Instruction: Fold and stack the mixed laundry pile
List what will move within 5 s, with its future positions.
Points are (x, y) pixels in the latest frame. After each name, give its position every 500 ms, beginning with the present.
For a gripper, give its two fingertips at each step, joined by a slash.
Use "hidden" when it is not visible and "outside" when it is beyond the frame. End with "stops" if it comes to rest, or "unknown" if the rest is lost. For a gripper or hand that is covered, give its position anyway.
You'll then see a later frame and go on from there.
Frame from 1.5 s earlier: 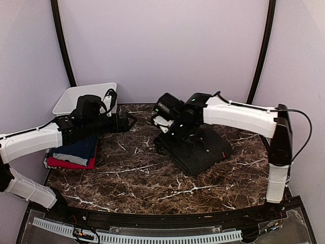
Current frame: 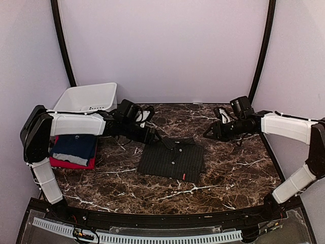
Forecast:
dark pinstriped collared shirt: (172, 159) (172, 159) (170, 158) (170, 155) (172, 153) (172, 153) (173, 153) (171, 155) (167, 157) (164, 158) (142, 154)
robot's left gripper: (149, 138)/(161, 140) (155, 139)/(166, 141) (154, 142)/(164, 144) (147, 157)/(159, 160) (122, 137)/(136, 132) (109, 145)/(123, 136) (111, 150)/(125, 141) (118, 154)/(130, 144) (131, 162)/(143, 151) (137, 159)/(147, 149) (133, 147)/(133, 147)
robot's right gripper: (203, 136)/(210, 137) (184, 141)/(187, 141) (181, 158)/(184, 158) (181, 150)/(185, 150) (151, 151)/(157, 147) (140, 176)/(145, 170) (145, 170)/(145, 170) (142, 158)/(142, 157) (139, 159)/(139, 159) (132, 164)/(132, 163) (129, 162)/(136, 155)

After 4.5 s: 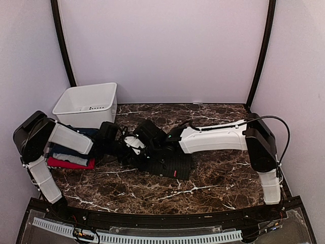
dark pinstriped collared shirt: (164, 159) (141, 154) (114, 147) (90, 137) (81, 134) (74, 135) (70, 137) stops
robot's left gripper: (137, 159)/(147, 150) (131, 146)/(132, 145) (96, 138)/(97, 138) (79, 121)/(79, 121) (65, 121)/(65, 121) (54, 127)/(55, 128) (41, 126)/(52, 130) (45, 122)/(58, 122) (53, 128)/(64, 124) (49, 138)/(59, 133) (43, 106)/(57, 98)
robot's right gripper: (131, 164)/(131, 164) (130, 161)/(137, 153) (145, 147)/(157, 137) (150, 145)/(162, 136) (151, 143)/(163, 134) (150, 147)/(161, 139) (150, 146)/(162, 137) (158, 134)/(171, 127) (159, 137)/(172, 130) (160, 138)/(173, 132) (180, 118)/(193, 114)

